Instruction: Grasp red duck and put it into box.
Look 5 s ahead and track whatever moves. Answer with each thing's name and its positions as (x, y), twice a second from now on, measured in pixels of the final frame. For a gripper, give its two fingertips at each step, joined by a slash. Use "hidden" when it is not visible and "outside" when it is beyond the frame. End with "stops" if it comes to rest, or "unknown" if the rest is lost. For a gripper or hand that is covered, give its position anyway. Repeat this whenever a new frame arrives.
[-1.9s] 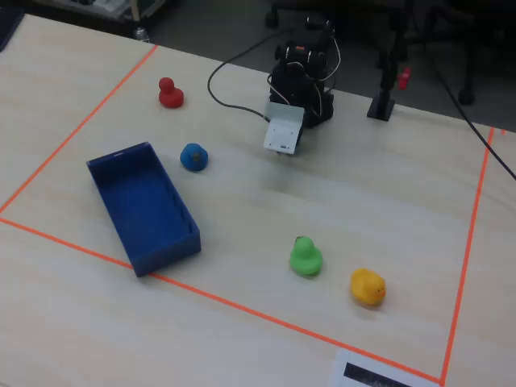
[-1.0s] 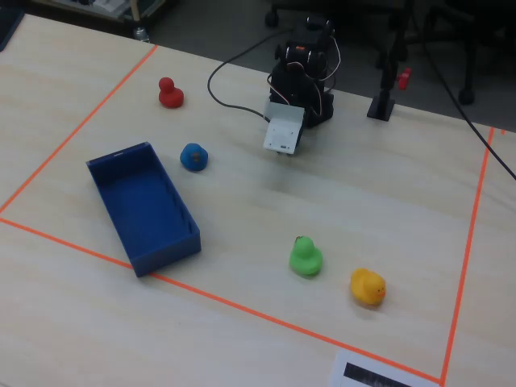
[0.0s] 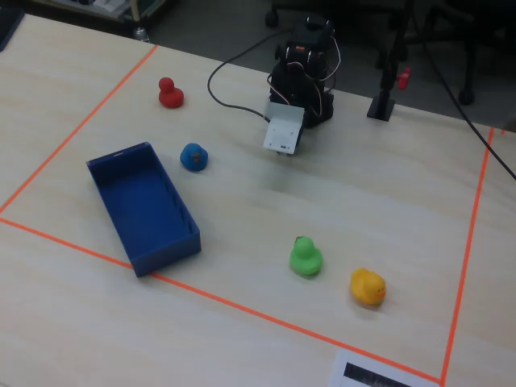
gripper: (281, 155)/(284, 155) (281, 155)/(284, 155) (281, 155)/(284, 155) (281, 154)/(282, 154) (262, 152)/(262, 152) (179, 86)/(180, 88) (156, 43)/(149, 53) (173, 66)/(166, 78) (161, 85)/(156, 98) (159, 85)/(153, 98) (160, 90)/(157, 99)

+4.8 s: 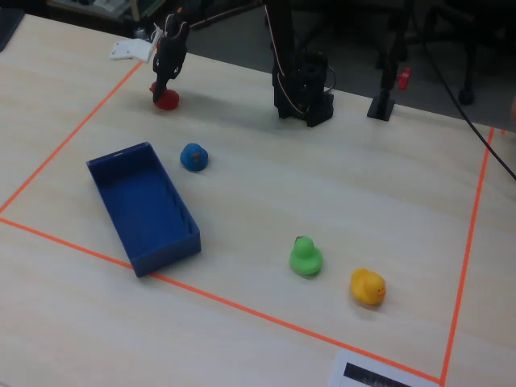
red rubber duck: (164, 97) (161, 91) (158, 85) (157, 115) (156, 168) (143, 196) (142, 208) (141, 213) stops
gripper: (159, 88)/(153, 101) (160, 90)/(159, 93) (149, 80)/(147, 82) (142, 103)/(143, 105) (145, 167)/(147, 170) (133, 196)/(135, 199) (130, 202)/(138, 214) (116, 119)/(117, 121) (262, 127)/(262, 127) (278, 154)/(278, 154) (281, 154)/(281, 154)

